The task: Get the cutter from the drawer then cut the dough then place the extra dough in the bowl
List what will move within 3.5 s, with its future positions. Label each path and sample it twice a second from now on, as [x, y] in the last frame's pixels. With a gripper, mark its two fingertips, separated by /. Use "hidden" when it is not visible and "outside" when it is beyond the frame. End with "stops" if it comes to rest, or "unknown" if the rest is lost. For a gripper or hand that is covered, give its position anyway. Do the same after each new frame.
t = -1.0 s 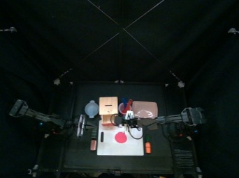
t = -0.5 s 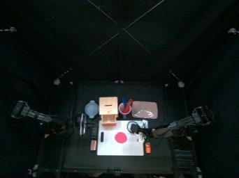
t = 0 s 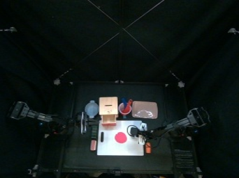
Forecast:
left gripper: [98, 121]/[98, 123] [100, 113]/[100, 115] [101, 104]/[102, 106] [105, 99]/[106, 101] [111, 98]/[112, 99] [117, 97]/[117, 99] stops
right gripper: [131, 134]/[131, 133] [125, 135]/[125, 134] [120, 137]/[120, 135] [115, 137]/[115, 135] [111, 136]/[111, 134] [108, 134]/[108, 132] [107, 130]/[107, 129] [106, 128]/[106, 126]

